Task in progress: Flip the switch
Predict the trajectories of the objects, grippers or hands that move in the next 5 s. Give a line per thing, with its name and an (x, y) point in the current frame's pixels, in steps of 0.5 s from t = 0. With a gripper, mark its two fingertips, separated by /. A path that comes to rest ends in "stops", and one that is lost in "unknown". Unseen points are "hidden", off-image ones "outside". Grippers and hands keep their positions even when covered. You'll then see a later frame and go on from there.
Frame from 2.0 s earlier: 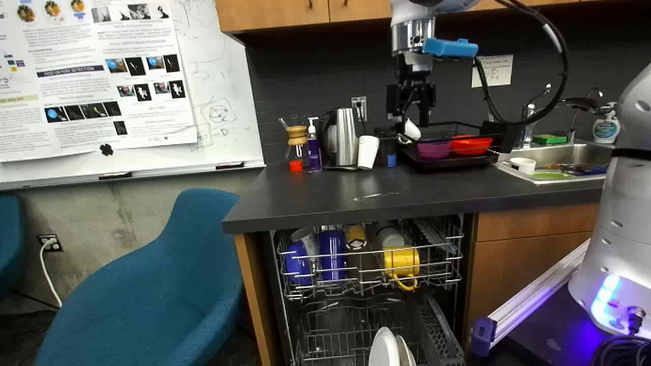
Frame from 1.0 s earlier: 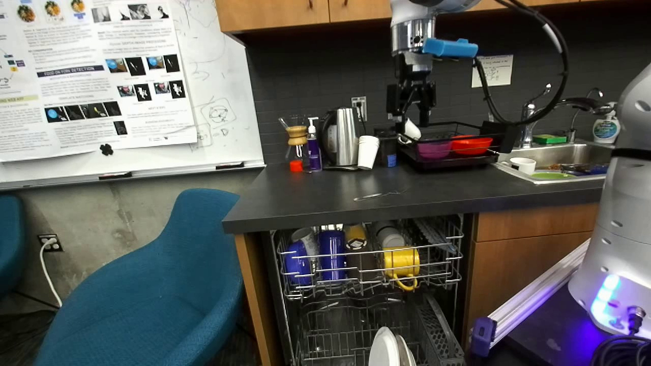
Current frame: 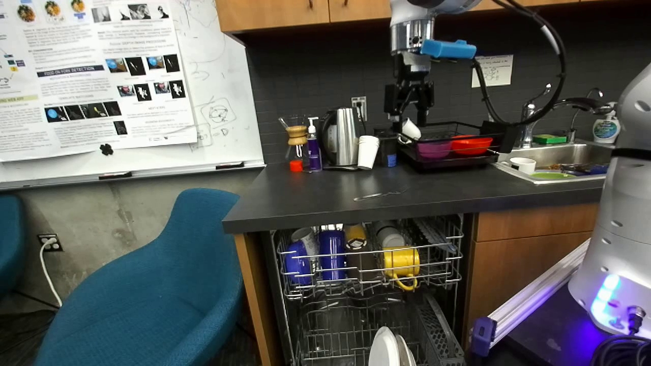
gripper: (421, 130)/(399, 136) (411, 129)/(388, 134) (406, 127)/(382, 132) (397, 122)/(372, 130) (403, 112)/(378, 120) (407, 111)/(384, 120) (411, 104)/(389, 115) (416, 116)/(394, 124) (410, 117)/(387, 123) stops

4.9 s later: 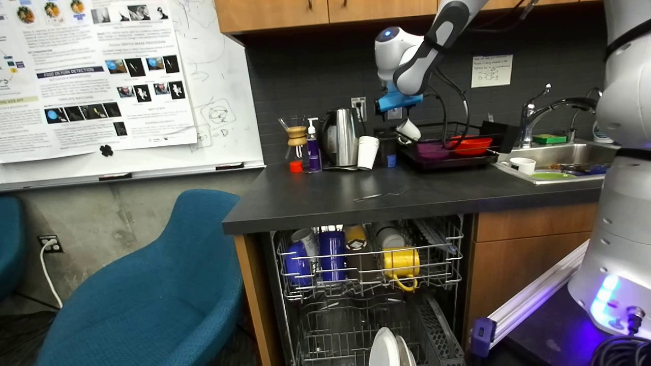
gripper: (407, 115)/(385, 120) (407, 114)/(385, 119) (412, 114)/(390, 117) (411, 113)/(389, 113) (407, 115)/(386, 113) (407, 118)/(389, 114) (411, 118)/(393, 113) (411, 119)/(393, 113) (411, 119)/(393, 113) (414, 119)/(398, 113) (421, 116)/(406, 108)

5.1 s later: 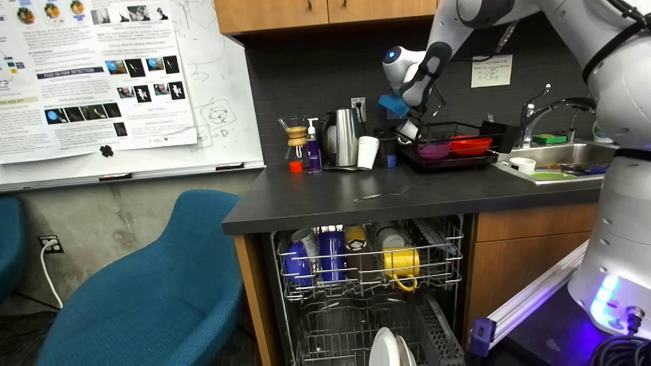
gripper: (422, 114)/(407, 106) (420, 114)/(405, 105) (417, 116)/(403, 107) (415, 117)/(401, 108) (412, 120)/(398, 112) (409, 120)/(395, 111) (410, 117)/(395, 109) (410, 117)/(395, 109) (413, 114)/(398, 105) (423, 103)/(409, 95) (423, 105)/(408, 97)

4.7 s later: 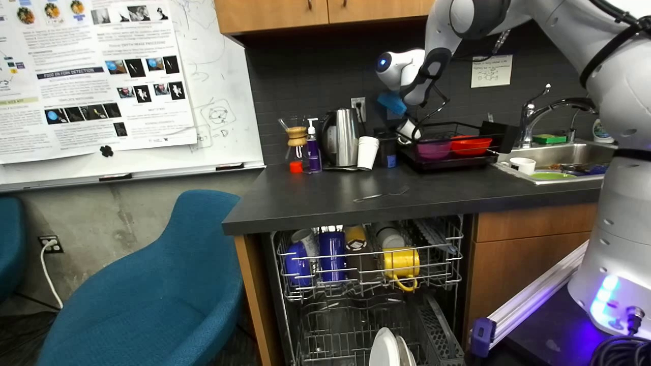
gripper: (424, 104)/(409, 95) (421, 107)/(406, 99) (420, 108)/(405, 100) (420, 108)/(404, 100) (408, 113)/(392, 105) (389, 120)/(372, 112) (390, 119)/(373, 112) (407, 115)/(391, 108) stops

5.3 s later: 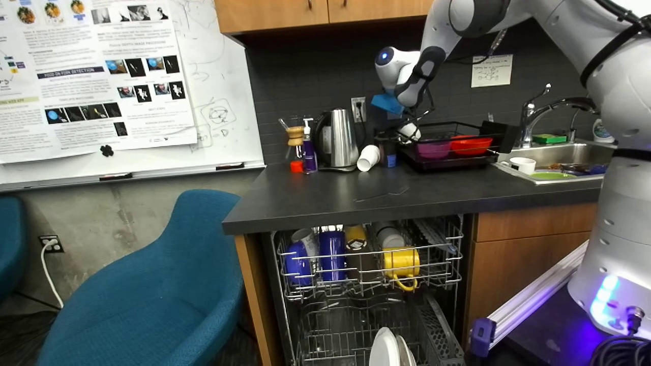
gripper: (413, 109)/(397, 102) (413, 109)/(396, 103) (409, 114)/(393, 107) (411, 115)/(395, 109) (405, 112)/(395, 108) (402, 111)/(401, 111) (404, 111)/(403, 111) (402, 110)/(402, 110) stops

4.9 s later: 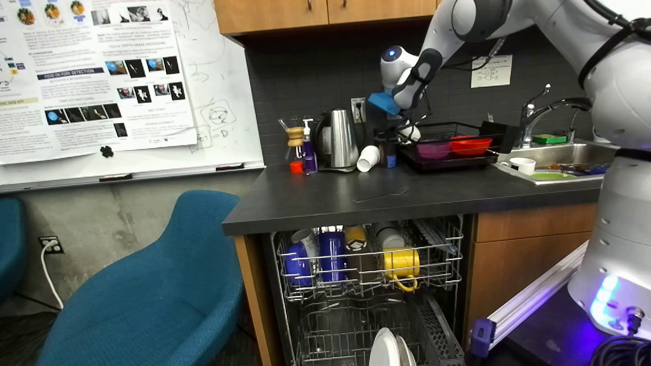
gripper: (398, 111)/(398, 111) (400, 109)/(400, 109) (400, 109)/(400, 109) (399, 110)/(399, 110) (399, 111)/(399, 111) (398, 112)/(398, 112) (387, 117)/(387, 117) (385, 117)/(385, 117) (399, 122)/(399, 122) (413, 110)/(413, 110) (410, 99)/(409, 99)

